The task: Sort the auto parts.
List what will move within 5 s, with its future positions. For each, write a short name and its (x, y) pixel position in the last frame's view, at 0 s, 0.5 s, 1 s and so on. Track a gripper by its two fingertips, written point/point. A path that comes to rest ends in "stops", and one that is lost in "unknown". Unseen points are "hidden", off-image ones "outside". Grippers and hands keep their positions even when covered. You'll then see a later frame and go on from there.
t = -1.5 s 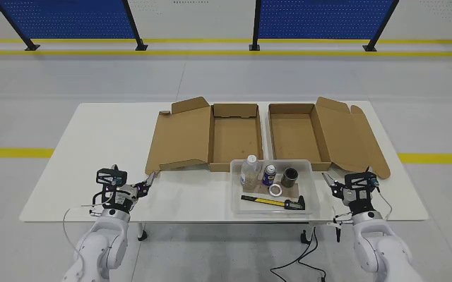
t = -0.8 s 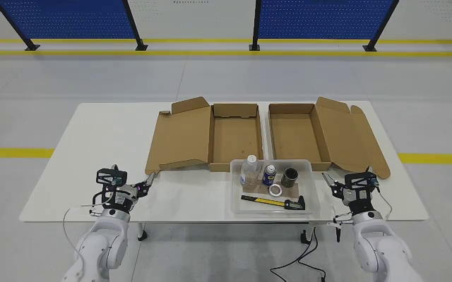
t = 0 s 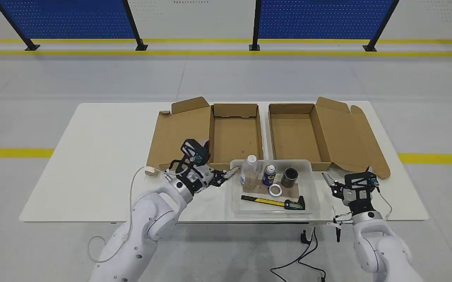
clear plastic bottle: (250, 172) (250, 172) (250, 172) (250, 172) (250, 174) (248, 174) (248, 168) (241, 178) (242, 165) (240, 140) hidden
robot's left gripper: (207, 141)/(240, 171) (232, 144)/(263, 174) (242, 147)/(269, 169) (245, 149)/(261, 162) (246, 151)/(258, 160) (249, 150)/(256, 156) (252, 141)/(260, 148) (243, 152)/(251, 160) (243, 141)/(251, 149) (244, 104)/(253, 110) (232, 106)/(240, 111)

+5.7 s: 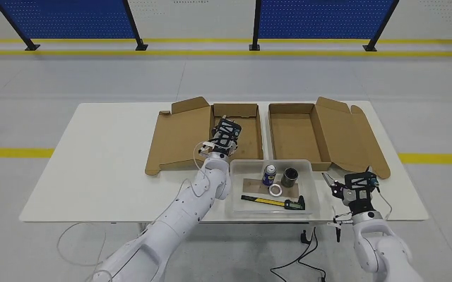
robot's left gripper: (225, 116)/(233, 120) (220, 113)/(242, 123) (216, 107)/(252, 122) (216, 117)/(256, 138) (236, 148)/(267, 183) (254, 165)/(280, 202) (265, 167)/(284, 191) (263, 163)/(279, 181) (263, 163)/(281, 182) (264, 162)/(284, 184) (265, 161)/(285, 184)

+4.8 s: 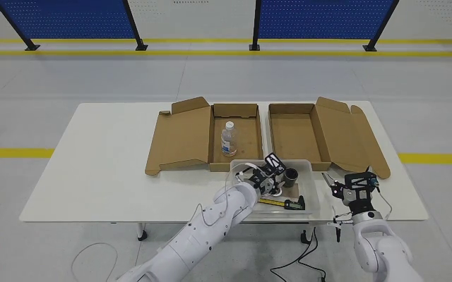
blue spray can: hidden hidden hidden hidden hidden (270, 171) (261, 172) (250, 173) (239, 174) (230, 150) (224, 148)
robot's left gripper: (265, 161)/(285, 185) (266, 161)/(284, 181) (267, 162)/(281, 178) (266, 162)/(279, 178) (267, 163)/(277, 175) (269, 158)/(280, 170) (255, 161)/(267, 174) (239, 167)/(253, 182) (236, 164)/(250, 177) (225, 135)/(239, 145) (220, 137)/(234, 145)

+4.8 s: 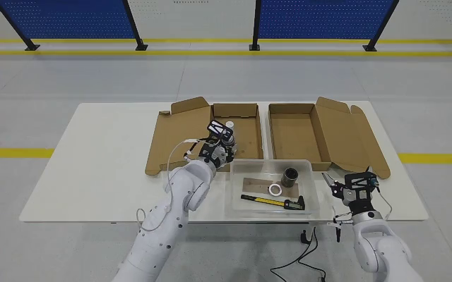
blue spray can: (225, 147) (222, 150) (220, 152) hidden hidden hidden (217, 154) stops
robot's left gripper: (222, 136)/(236, 144) (218, 139)/(231, 147) (215, 143)/(228, 150) (208, 142)/(231, 154) (206, 133)/(239, 149) (209, 135)/(245, 154) (182, 141)/(219, 158) (173, 140)/(211, 157) stops
robot's right gripper: (323, 172)/(368, 167) (323, 172)/(368, 167) (323, 172)/(368, 167) (323, 172)/(368, 167) (323, 172)/(368, 167) (323, 172)/(368, 167) (323, 172)/(368, 167) (319, 161)/(365, 154) (301, 139)/(340, 132) (271, 159)/(303, 150) (277, 182)/(310, 176)

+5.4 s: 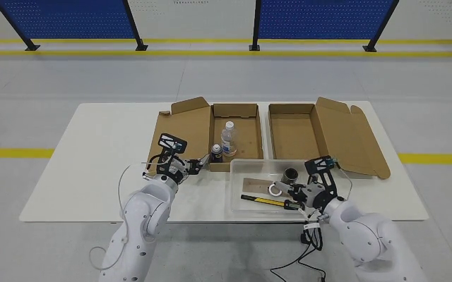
dark metal cylinder: (290, 178) (290, 178) (290, 178) (289, 177) (289, 176) (289, 177) (289, 179) (289, 181) (286, 180) (279, 170) (279, 172)
robot's right gripper: (275, 182)/(309, 174) (286, 159)/(328, 151) (286, 168)/(315, 161) (293, 172)/(308, 169) (292, 173)/(307, 170) (289, 170)/(304, 168) (289, 172)/(303, 169) (289, 181)/(303, 178) (291, 179)/(291, 178) (283, 168)/(284, 168) (278, 174)/(278, 174)

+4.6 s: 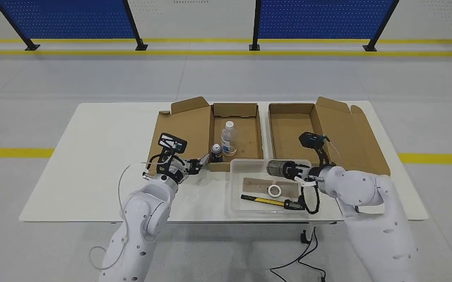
dark metal cylinder: (278, 168) (280, 173) (283, 173) (290, 149) (278, 133) (261, 119) (259, 129) (258, 138) (256, 145) (255, 149) (255, 151)
robot's right gripper: (282, 168)/(283, 168) (278, 175)/(278, 176) (280, 175)/(281, 175) (290, 151)/(290, 152) (289, 118)/(290, 118) (266, 118)/(267, 118) (262, 124)/(263, 124) (263, 137)/(263, 137) (262, 144)/(262, 144) (260, 149)/(261, 149) (256, 151)/(264, 148)

